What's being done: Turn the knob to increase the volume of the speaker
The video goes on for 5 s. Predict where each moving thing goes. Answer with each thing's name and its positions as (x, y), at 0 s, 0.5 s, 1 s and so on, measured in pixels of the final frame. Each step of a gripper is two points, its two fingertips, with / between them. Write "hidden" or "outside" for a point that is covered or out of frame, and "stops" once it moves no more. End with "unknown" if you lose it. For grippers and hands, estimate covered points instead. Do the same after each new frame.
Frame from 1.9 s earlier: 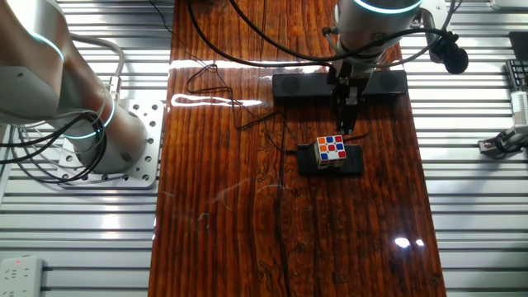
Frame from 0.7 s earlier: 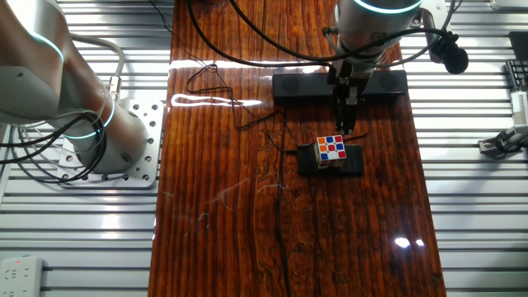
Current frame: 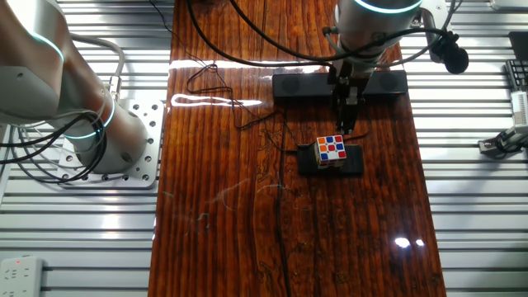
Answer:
gripper: (337, 86)/(340, 130) (337, 86)/(340, 130) (337, 86)/(340, 130) (334, 92)/(340, 126) (337, 106)/(339, 115) (337, 110)/(337, 110) stops

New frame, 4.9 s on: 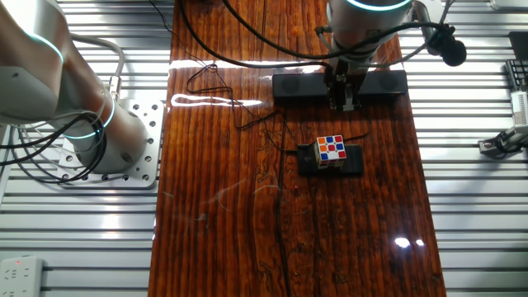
gripper: (335, 106)/(335, 106) (335, 105)/(335, 105) (339, 96)/(339, 96) (344, 67)/(344, 67) stops

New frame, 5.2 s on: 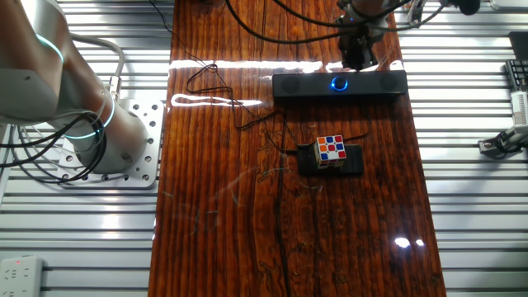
gripper: (346, 66)/(346, 66) (338, 71)/(338, 71) (340, 72)/(340, 72) (340, 73)/(340, 73) (340, 73)/(340, 73) (343, 77)/(343, 77) (343, 79)/(343, 79) stops

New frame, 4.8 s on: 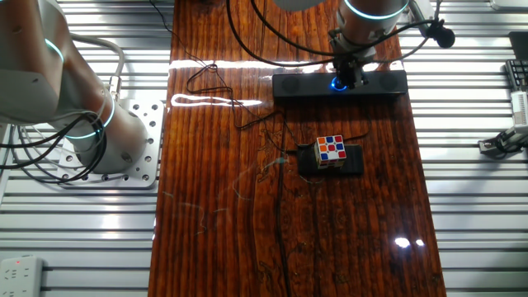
gripper: (341, 82)/(341, 82) (341, 82)/(341, 82) (342, 82)/(342, 82) (342, 81)/(342, 81) (340, 79)/(343, 84) (337, 70)/(347, 92) (336, 66)/(349, 95) (336, 68)/(348, 94) (337, 71)/(347, 92) stops

